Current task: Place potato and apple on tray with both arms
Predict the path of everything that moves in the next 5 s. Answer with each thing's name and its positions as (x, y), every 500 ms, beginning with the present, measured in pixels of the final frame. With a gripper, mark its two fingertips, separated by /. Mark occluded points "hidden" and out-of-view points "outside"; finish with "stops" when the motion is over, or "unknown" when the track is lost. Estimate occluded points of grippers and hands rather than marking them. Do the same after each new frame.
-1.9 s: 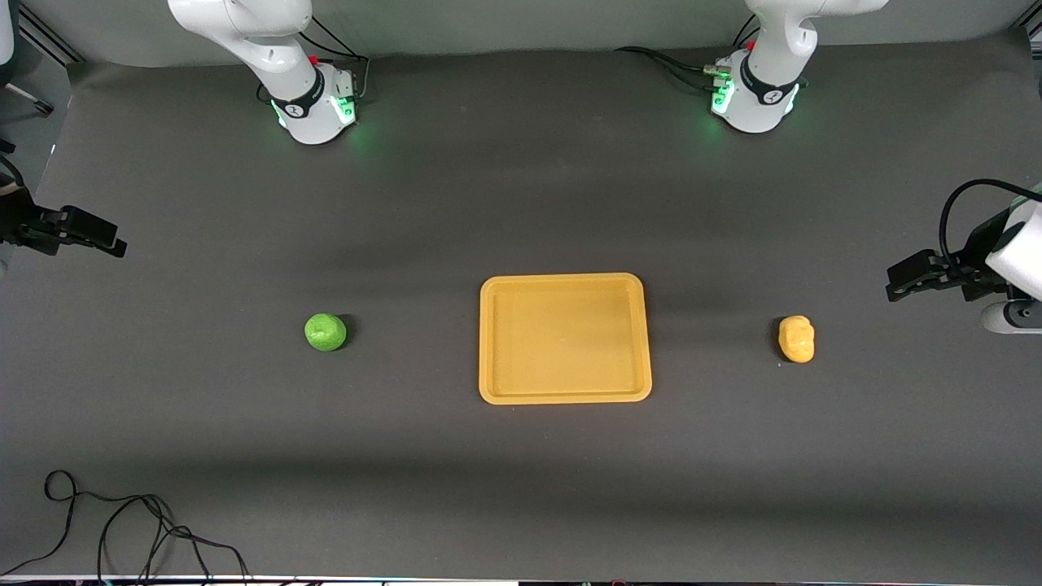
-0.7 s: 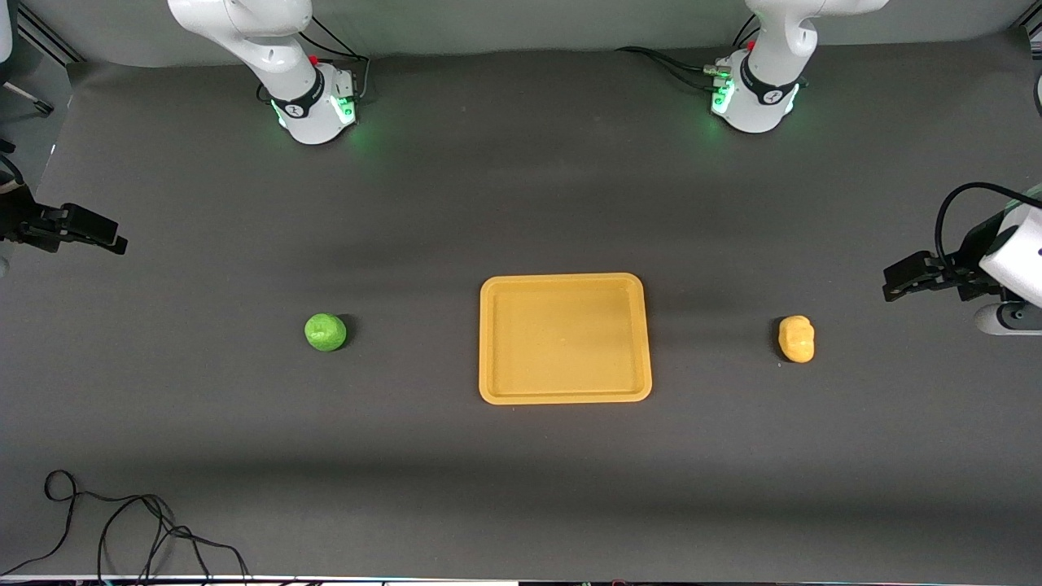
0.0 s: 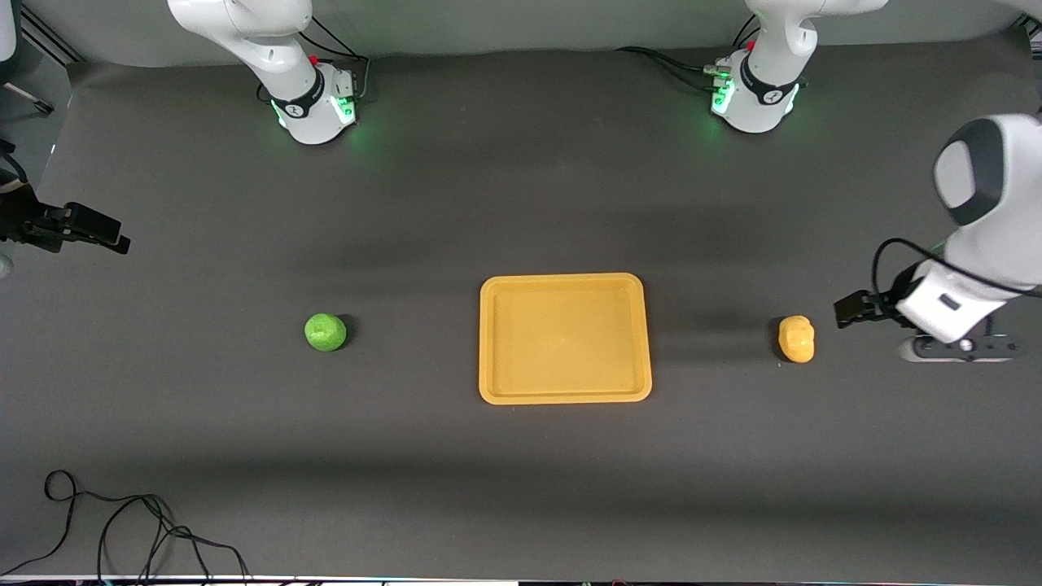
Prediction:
yellow potato: (796, 339) (796, 339) (796, 340) (774, 341) (751, 343) (733, 343) hidden hidden hidden (607, 330) (607, 330)
robot's left gripper: (843, 322)/(901, 321) (815, 331)/(865, 331) (789, 326)/(833, 327) (779, 333)/(819, 336) (785, 345)/(814, 347) (692, 331)/(722, 333) (584, 311)/(611, 314) (591, 325)/(618, 327) (594, 329)/(630, 332) (656, 349)/(707, 347) (790, 333)/(849, 326)
robot's right gripper: (62, 246)/(124, 247) (62, 245)/(123, 247) (60, 245)/(122, 247) (60, 245)/(121, 247) (59, 245)/(120, 247) (57, 242)/(120, 244) (49, 238)/(112, 240) (67, 240)/(131, 239) (159, 238)/(223, 232) (224, 291)/(279, 287) (285, 329)/(330, 326)

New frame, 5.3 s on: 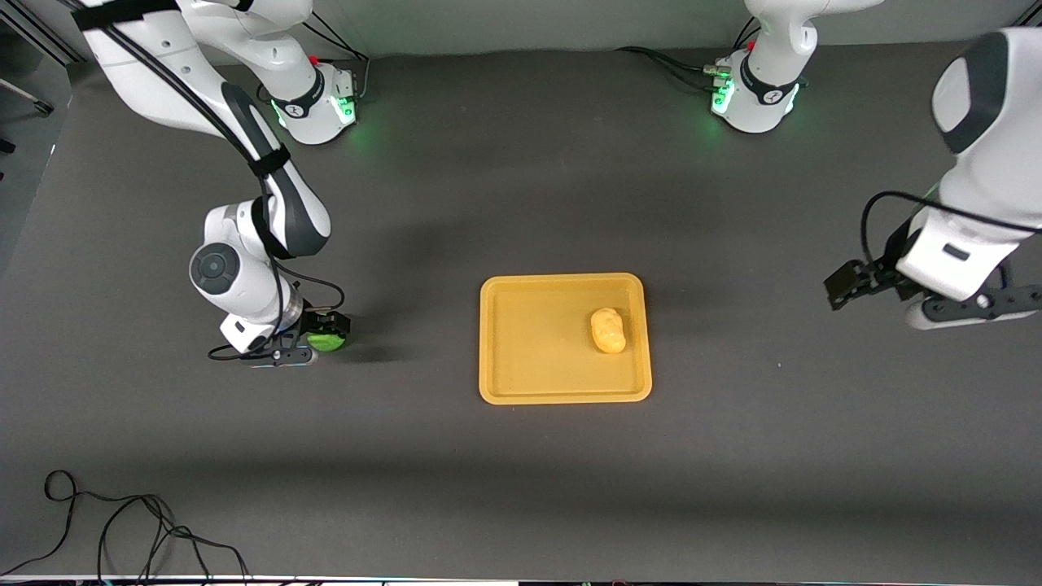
green apple: (326, 332) (318, 329) (311, 326) (396, 319) (485, 312) (555, 312) (555, 336) stops
robot's left gripper: (835, 304)/(898, 295) (876, 283)/(940, 273) (903, 279)/(968, 271) (891, 278)/(957, 271) (883, 278)/(948, 272) (878, 272)/(946, 269) (868, 285)/(933, 282) stops
robot's right gripper: (298, 336)/(340, 334) (306, 335)/(342, 333) (293, 329)/(327, 327) (290, 306)/(332, 305) (494, 285)/(535, 288) (533, 319)/(569, 322) (534, 338)/(567, 341) (531, 340)/(567, 343) (511, 326)/(558, 332) (363, 296)/(425, 299) (159, 280)/(223, 277)

